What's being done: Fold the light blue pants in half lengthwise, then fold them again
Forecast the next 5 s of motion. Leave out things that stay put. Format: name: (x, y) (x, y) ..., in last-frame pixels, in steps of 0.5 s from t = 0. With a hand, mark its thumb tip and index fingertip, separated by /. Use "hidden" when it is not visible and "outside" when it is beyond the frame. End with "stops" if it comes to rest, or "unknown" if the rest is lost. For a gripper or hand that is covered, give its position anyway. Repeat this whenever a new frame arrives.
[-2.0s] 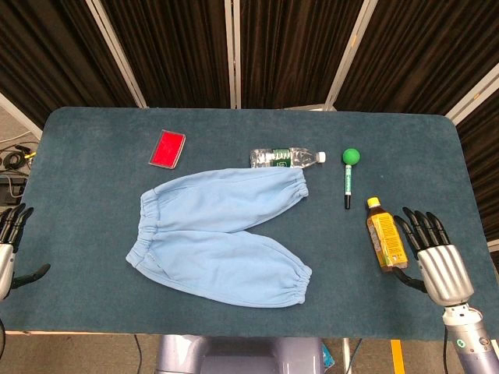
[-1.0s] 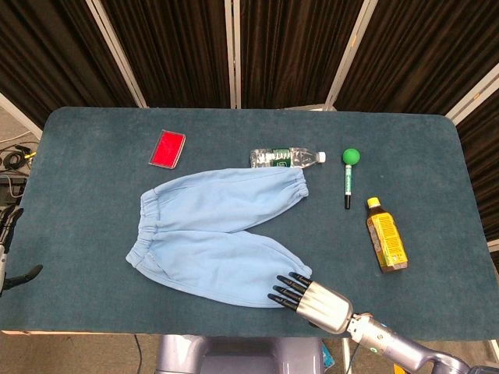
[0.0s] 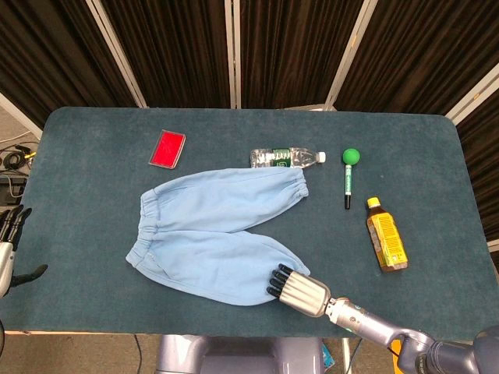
light blue pants: (218, 235) (218, 235) (218, 234) (218, 233) (218, 235) (216, 242) (207, 266) (206, 261) (204, 239) (199, 235) (198, 233)
left robot hand: (47, 266)/(31, 209) (66, 267)/(63, 218) (108, 276)/(119, 240) (135, 274)/(150, 246) (141, 271)/(153, 256) (136, 279)/(146, 267) (127, 309)/(138, 297) (126, 297)/(134, 284) (123, 262)/(127, 245) (119, 247)/(120, 229) (119, 240)/(124, 207)
right robot hand: (285, 300)/(267, 290) (285, 293)/(270, 282) (280, 286)/(270, 277) (280, 284)/(271, 275) (282, 285)/(274, 276) (285, 295)/(277, 285) (281, 323)/(271, 314) (275, 302)/(264, 294) (259, 253)/(249, 245) (242, 228)/(232, 220) (246, 222)/(218, 185)

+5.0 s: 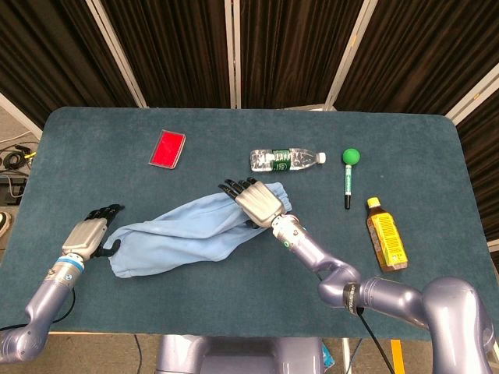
left robot hand: (119, 240)/(124, 207) (115, 237)/(120, 201) (109, 246)/(115, 203) (104, 269)/(116, 216) (106, 278)/(130, 232) (117, 276)/(146, 239) (121, 276)/(154, 240) (128, 271)/(161, 238) (131, 265)/(161, 236) (133, 265)/(155, 244) (120, 270)/(142, 250)
right robot hand: (246, 222)/(218, 185) (253, 210)/(227, 165) (286, 214)/(265, 164) (344, 242)/(334, 189) (382, 264)/(386, 207) (391, 273)/(401, 213) (391, 273)/(401, 213) (388, 273)/(400, 215) stops

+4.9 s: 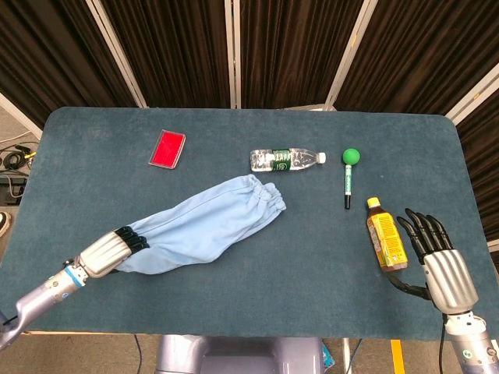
light blue pants: (196, 228) (163, 244) (149, 248) (176, 235) (186, 227) (187, 222) stops
left robot hand: (127, 266)/(149, 247) (90, 286)/(114, 265) (82, 284)/(107, 262) (138, 242)/(161, 222) (182, 223)/(205, 196) (201, 214)/(225, 179) (182, 210)/(202, 172) (182, 207)/(205, 186) (198, 219)/(219, 205) (199, 217)/(221, 197) (165, 220)/(176, 176)
right robot hand: (386, 274)/(397, 217) (384, 274)/(395, 217) (387, 273)/(397, 216) (394, 269)/(407, 211) (399, 266)/(413, 207) (400, 266)/(415, 206) (398, 267)/(412, 208) (396, 267)/(410, 207) (400, 265)/(415, 205) stops

